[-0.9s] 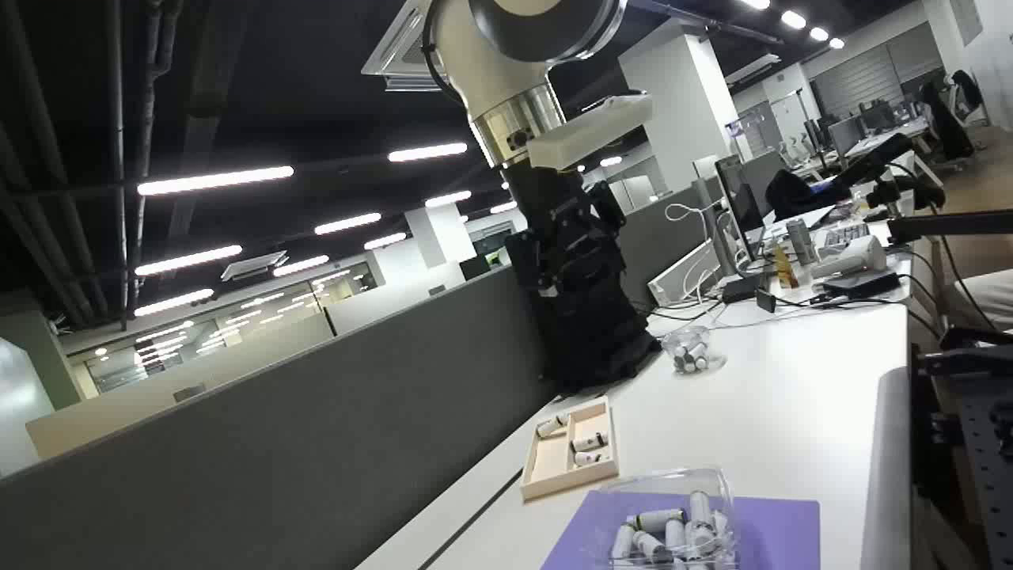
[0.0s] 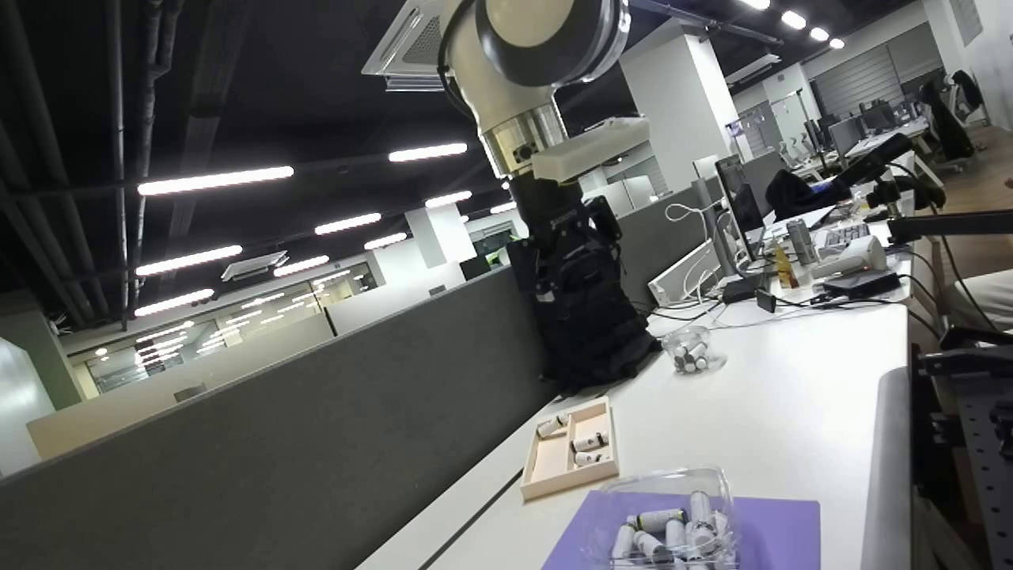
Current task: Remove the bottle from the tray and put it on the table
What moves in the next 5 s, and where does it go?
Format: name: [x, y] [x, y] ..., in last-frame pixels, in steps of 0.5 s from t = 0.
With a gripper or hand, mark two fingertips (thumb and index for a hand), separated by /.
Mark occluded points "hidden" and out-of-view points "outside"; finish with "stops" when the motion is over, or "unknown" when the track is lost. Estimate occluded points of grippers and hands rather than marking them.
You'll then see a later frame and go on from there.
black robot gripper: [554, 334]/[614, 315] [536, 347]/[593, 328] [524, 359]/[579, 340] [527, 370]/[577, 349] [537, 401]/[576, 375] [548, 428]/[577, 399] [558, 450]/[584, 421] [565, 464]/[588, 435] [571, 464]/[592, 443] [578, 464]/[596, 450] [578, 464]/[589, 454]
human hand: outside outside [983, 157]/[968, 167] [999, 155]/[998, 170] [988, 185]/[975, 187] [1000, 205]/[987, 208] [1005, 238]/[997, 239] outside outside [1007, 239]/[1000, 250] outside

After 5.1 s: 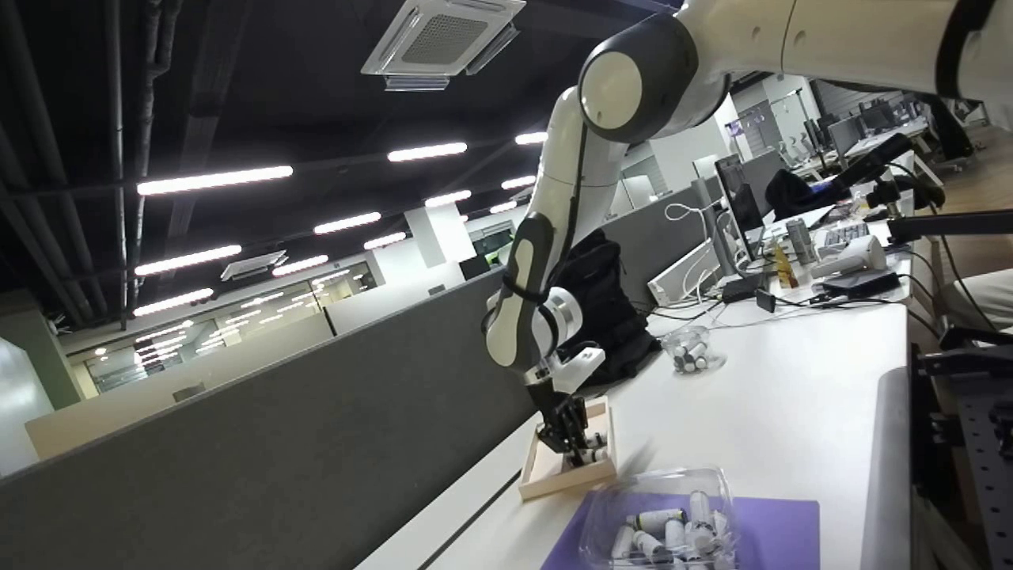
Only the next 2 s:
small white bottle: [586, 458] [562, 432] [566, 456] [573, 483] [589, 508]
black robot gripper: [578, 464]/[587, 454] [552, 439]/[561, 428] [555, 464]/[562, 452] [560, 492]/[566, 480] [575, 515]/[579, 502]

